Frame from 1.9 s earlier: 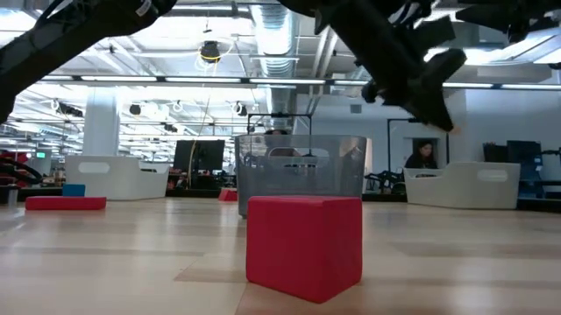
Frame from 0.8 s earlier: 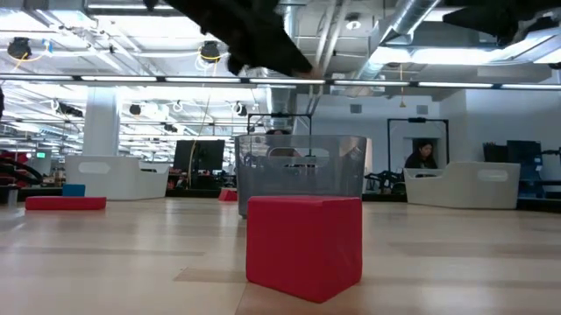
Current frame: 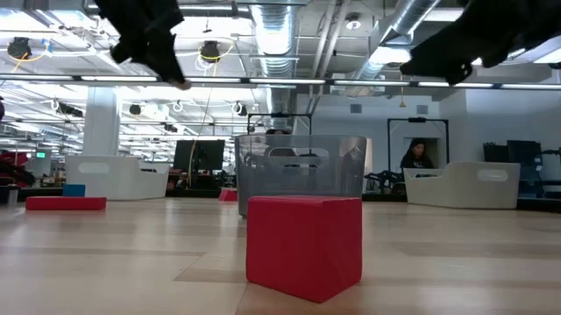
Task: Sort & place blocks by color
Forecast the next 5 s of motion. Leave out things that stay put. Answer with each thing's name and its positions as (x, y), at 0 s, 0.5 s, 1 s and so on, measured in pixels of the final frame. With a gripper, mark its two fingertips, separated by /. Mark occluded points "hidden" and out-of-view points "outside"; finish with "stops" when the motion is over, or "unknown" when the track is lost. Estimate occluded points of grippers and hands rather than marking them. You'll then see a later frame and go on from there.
small natural wood block: (179, 81) (133, 122) hidden hidden hidden hidden hidden hidden hidden hidden hidden
robot's left gripper: (175, 86)/(180, 85) (129, 123)/(137, 123) (123, 146)/(131, 147) (109, 169)/(117, 171) (108, 178)/(122, 183) (112, 175)/(125, 180) (121, 139)/(132, 145) (148, 84)/(152, 81) (87, 72)/(77, 65) outside outside
robot's right gripper: (407, 56)/(398, 73) (390, 62)/(384, 78) (390, 70)/(385, 85) (395, 82)/(390, 95) (401, 94)/(396, 106) (402, 97)/(397, 109) (387, 78)/(388, 94) (353, 24)/(353, 61) outside/(193, 13) outside outside

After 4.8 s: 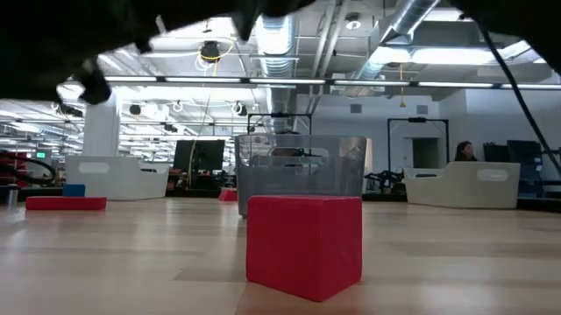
long natural wood block: hidden hidden hidden hidden hidden hidden (10, 164) (63, 87) (205, 36) (231, 14) (242, 5)
robot's left gripper: outside outside outside outside outside outside outside outside (72, 16)/outside outside (243, 21)/outside
robot's right gripper: outside outside outside outside outside outside (44, 169)/(59, 168) (114, 96)/(125, 105) (233, 50)/(237, 64) (262, 14)/(265, 31) (265, 5)/(270, 21)

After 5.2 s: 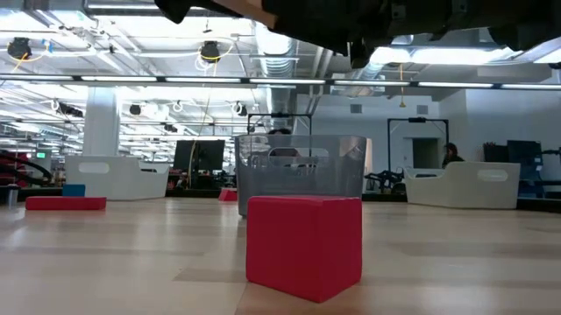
long natural wood block: (242, 4) (243, 8) (204, 27) (167, 75) (147, 115) hidden hidden hidden hidden hidden hidden
robot's left gripper: (246, 15)/outside (243, 10)/(241, 0) (203, 32)/(204, 26) (163, 77)/(170, 78) (142, 115)/(149, 117) (129, 157)/(136, 160) (127, 171)/(134, 175) (128, 170)/(137, 174) (122, 160)/(138, 171) (150, 108)/(166, 115) (181, 96)/(192, 95)
robot's right gripper: (266, 6)/(271, 21) (265, 6)/(273, 28) (278, 37)/(295, 59) (279, 45)/(292, 63) (303, 83)/(316, 95) (292, 121)/(305, 126) (302, 130)/(312, 134) (324, 135)/(333, 138) (323, 129)/(334, 133) (325, 132)/(334, 133) (300, 66)/(310, 73)

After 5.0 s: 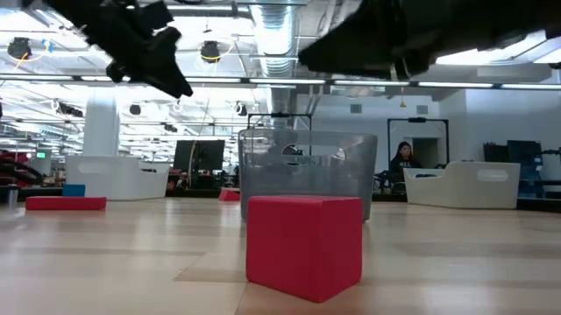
robot's left gripper: (182, 97)/(192, 96) (178, 98)/(181, 95) (184, 118)/(190, 119) (182, 129)/(186, 127) (175, 132)/(181, 131) (180, 138)/(187, 138) (208, 141)/(217, 139) (226, 179)/(236, 182) (225, 194)/(234, 195) (228, 194)/(232, 195) (229, 191)/(234, 191)
robot's right gripper: (299, 62)/(309, 70) (245, 69)/(258, 78) (256, 112)/(263, 115) (248, 117)/(253, 118) (242, 117)/(245, 119) (240, 124)/(245, 128) (247, 115)/(250, 122) (262, 110)/(265, 116) (267, 110)/(270, 116) (267, 111)/(270, 117) (283, 104)/(286, 110)

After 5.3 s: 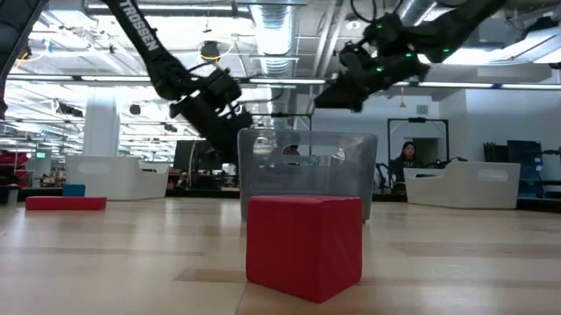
red triangular block: (259, 171) (322, 132) (367, 134) (411, 136) (437, 141) (430, 141) (410, 121) (424, 104) (438, 86) (448, 72) (449, 74)
robot's left gripper: (256, 175)/(260, 174) (316, 132)/(321, 130) (376, 120)/(381, 116) (421, 133)/(428, 130) (435, 136)/(442, 134) (425, 147)/(431, 146) (403, 130)/(408, 129) (412, 104)/(418, 104) (430, 82)/(435, 84) (442, 66)/(448, 68) (441, 64)/(447, 67)
robot's right gripper: (312, 101)/(315, 106) (353, 29)/(353, 36) outside (406, 26)/(407, 32) (408, 26)/(408, 30) (409, 36)/(409, 40) (432, 23)/(431, 28) (447, 89)/(450, 91) (453, 51)/(462, 64) (450, 62)/(463, 78) (452, 64)/(456, 72)

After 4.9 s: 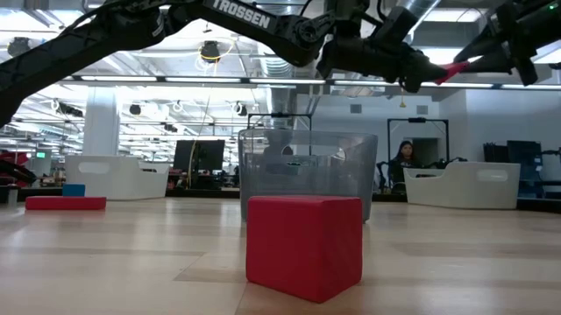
red triangular block: (450, 72) (447, 84) (443, 97) (447, 123) (451, 151) (453, 172) hidden hidden hidden hidden hidden
robot's left gripper: (442, 65)/(447, 68) (440, 63)/(446, 66) (418, 95)/(434, 96) (393, 130)/(397, 128) (354, 112)/(355, 111) (336, 137)/(338, 137) (312, 112)/(314, 111) (297, 122)/(299, 121) (240, 109)/(243, 108) (190, 128)/(191, 127) (105, 150)/(103, 148)
robot's right gripper: (451, 63)/(458, 74) (451, 61)/(453, 65) (447, 83)/(448, 83) (449, 123)/(449, 123) (449, 145)/(450, 145) (449, 169)/(450, 169) (446, 178)/(450, 177) (441, 174)/(449, 172) (399, 121)/(406, 123) (350, 71)/(353, 78) (313, 54)/(310, 64)

